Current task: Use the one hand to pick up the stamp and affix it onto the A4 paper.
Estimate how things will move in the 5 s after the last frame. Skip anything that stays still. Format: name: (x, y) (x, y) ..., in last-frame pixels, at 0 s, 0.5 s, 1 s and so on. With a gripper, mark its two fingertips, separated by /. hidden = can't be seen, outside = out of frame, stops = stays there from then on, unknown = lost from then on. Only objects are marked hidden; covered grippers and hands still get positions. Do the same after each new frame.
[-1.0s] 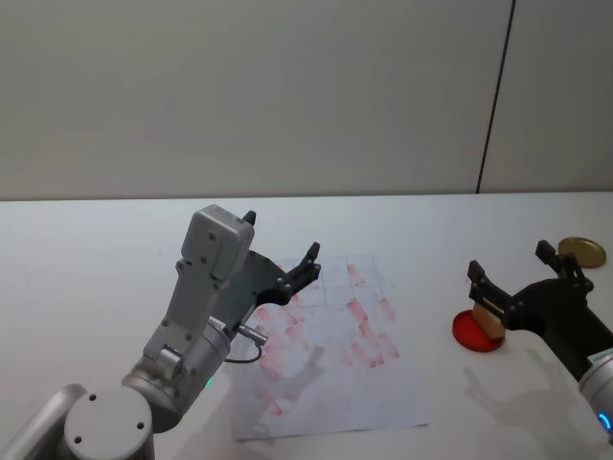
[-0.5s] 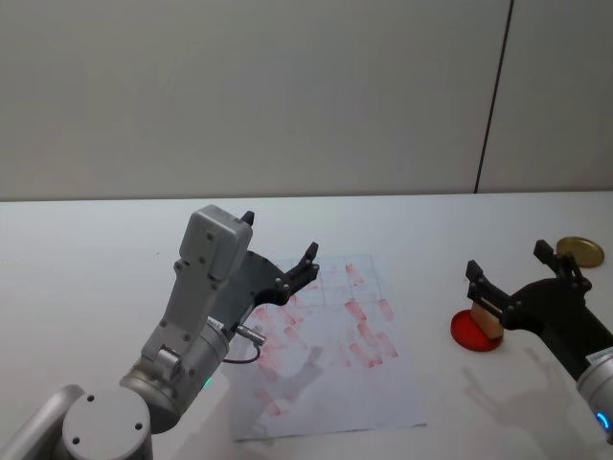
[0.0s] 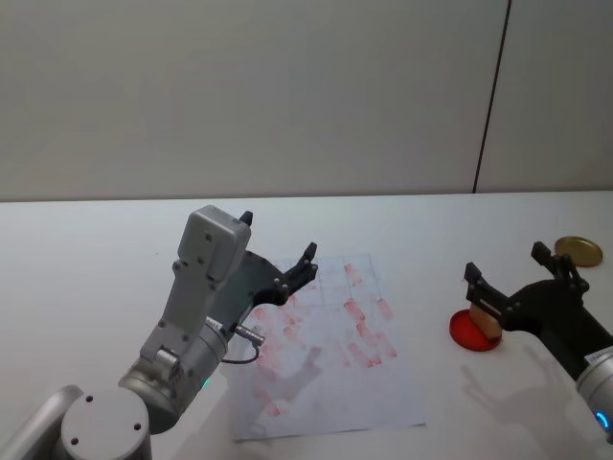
wooden stamp block: (489, 317) (489, 317) (489, 317) (489, 317) (489, 317) (489, 317) (489, 317) (484, 310) (447, 286) (420, 309) (396, 344)
right gripper: (469, 265)/(536, 245) (466, 280)/(530, 259) (467, 293)/(527, 273) (467, 300)/(525, 282) (467, 304)/(519, 288) (466, 308)/(512, 293) (475, 306)/(497, 299) (470, 297)/(488, 291) (434, 274)/(452, 266) (406, 298)/(424, 289) (381, 334)/(398, 323)

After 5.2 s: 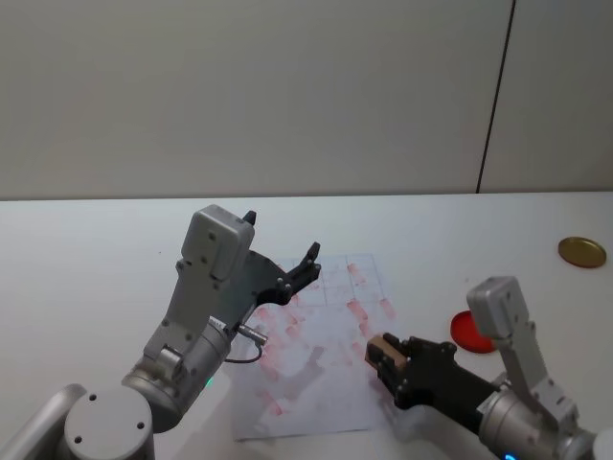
wooden stamp block: (386, 357) (387, 375) (386, 382) (384, 387) (398, 342) (437, 319) (481, 304) (494, 301) (485, 307) (479, 310) (474, 312)
right gripper: (371, 349)/(388, 337) (371, 366)/(388, 355) (370, 374)/(388, 362) (367, 378)/(384, 366) (381, 333)/(400, 321) (422, 309)/(441, 298) (467, 293)/(487, 284) (480, 289)/(500, 282) (471, 294)/(490, 287) (462, 296)/(490, 285) (453, 297)/(490, 283)

